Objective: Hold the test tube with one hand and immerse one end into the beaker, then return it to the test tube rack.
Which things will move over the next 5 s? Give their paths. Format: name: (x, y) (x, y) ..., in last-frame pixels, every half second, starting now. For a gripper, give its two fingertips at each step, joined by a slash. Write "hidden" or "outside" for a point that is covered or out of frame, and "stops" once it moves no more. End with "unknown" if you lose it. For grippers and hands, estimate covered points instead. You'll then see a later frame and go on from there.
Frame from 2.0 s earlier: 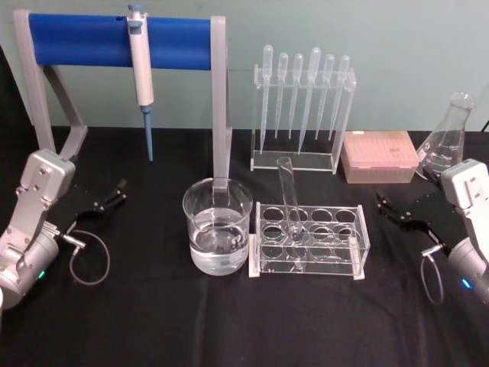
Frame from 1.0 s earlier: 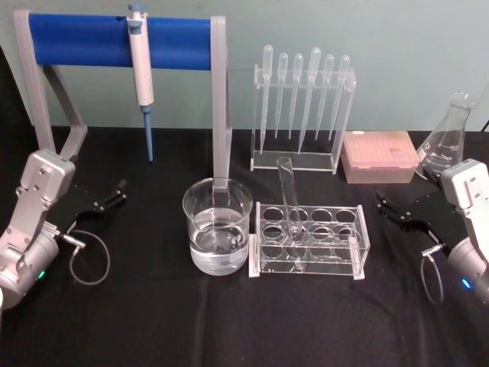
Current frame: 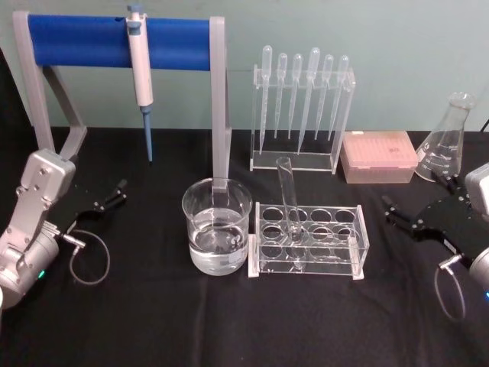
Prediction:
glass test tube: (292, 213) (292, 213) (292, 213) (293, 213) (301, 199) (307, 155) (275, 138) (243, 128) stops
robot's right gripper: (386, 203)/(432, 177) (305, 221)/(340, 186) (268, 204)/(300, 170) (269, 199)/(288, 180) (280, 188)/(288, 180) (293, 135)/(303, 128) (249, 120)/(259, 112) (221, 113)/(231, 105) stops

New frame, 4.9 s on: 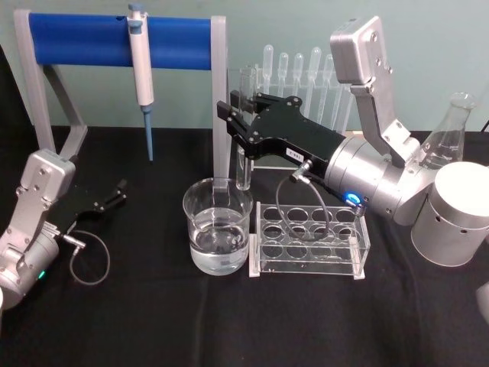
glass test tube: (245, 128) (245, 128) (245, 128) (245, 128) (245, 128) (245, 128) (245, 128) (238, 129) (220, 166) (217, 196) (218, 200)
robot's right gripper: (223, 113)/(233, 104) (223, 113)/(233, 104) (223, 113)/(233, 104) (223, 113)/(233, 104) (223, 113)/(233, 104) (223, 113)/(233, 104) (223, 113)/(233, 104) (213, 113)/(223, 104) (193, 147)/(203, 138) (196, 187)/(205, 178) (196, 185)/(205, 176)

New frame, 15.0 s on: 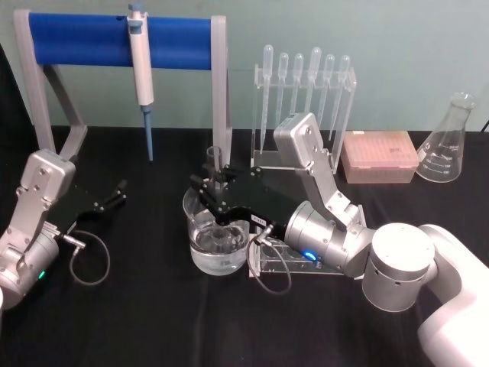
glass test tube: (218, 199) (218, 199) (218, 199) (218, 197) (222, 176) (248, 129) (270, 154) (292, 179) (297, 200) (293, 216) (298, 220)
robot's right gripper: (196, 184)/(205, 175) (196, 184)/(205, 175) (196, 184)/(205, 175) (196, 184)/(205, 175) (195, 164)/(205, 155) (239, 102)/(250, 93) (283, 153)/(294, 145) (284, 165)/(294, 157) (276, 184)/(286, 176) (271, 203)/(282, 193) (304, 234)/(334, 211)

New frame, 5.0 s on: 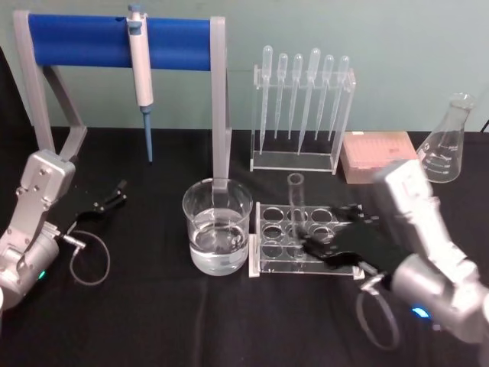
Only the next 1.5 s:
robot's right gripper: (304, 234)/(334, 211) (377, 204)/(425, 184) (391, 195)/(442, 181) (391, 194)/(442, 179)

